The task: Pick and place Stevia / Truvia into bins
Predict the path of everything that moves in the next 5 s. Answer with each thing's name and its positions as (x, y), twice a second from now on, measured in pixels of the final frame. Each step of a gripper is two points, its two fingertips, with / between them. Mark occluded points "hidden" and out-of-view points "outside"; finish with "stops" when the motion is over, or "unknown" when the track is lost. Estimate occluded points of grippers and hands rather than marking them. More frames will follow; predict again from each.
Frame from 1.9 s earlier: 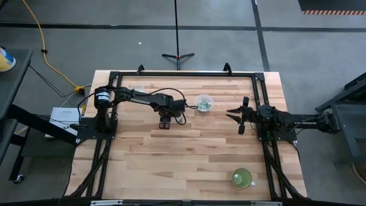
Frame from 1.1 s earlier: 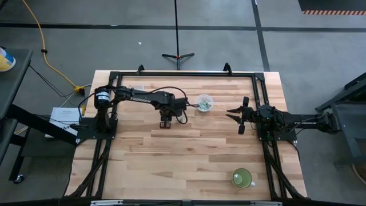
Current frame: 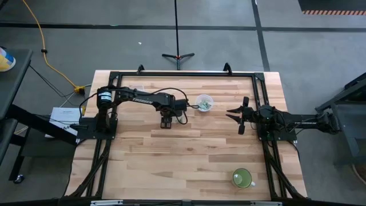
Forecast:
robot's left gripper: (169, 111)/(168, 119) (169, 112)/(168, 118) (168, 114)/(168, 116) (162, 106)/(162, 107) (146, 92)/(146, 93) (144, 91)/(144, 92) (144, 91)/(146, 97) (170, 111)/(170, 116) (158, 111)/(162, 117) (160, 110)/(166, 119) (159, 114)/(162, 119)

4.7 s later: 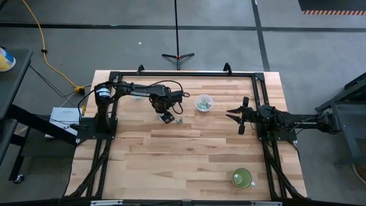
green and white sweetener packet: (161, 117) hidden hidden hidden (138, 92) (138, 93) hidden hidden hidden hidden hidden
robot's left gripper: (160, 111)/(165, 119) (159, 115)/(161, 118) (152, 107)/(152, 108) (139, 91)/(140, 91) (138, 87)/(140, 91) (164, 100)/(166, 106) (182, 114)/(182, 121) (181, 116)/(180, 125) (186, 118)/(186, 119) (206, 103)/(206, 104) (204, 99)/(205, 104)

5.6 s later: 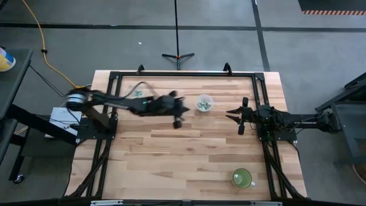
robot's left gripper: (191, 108)/(191, 109) (155, 117)/(155, 118) (145, 112)/(146, 113) (144, 111)/(144, 112) (144, 116)/(144, 117) (144, 117)/(144, 118) (144, 114)/(144, 121) stops

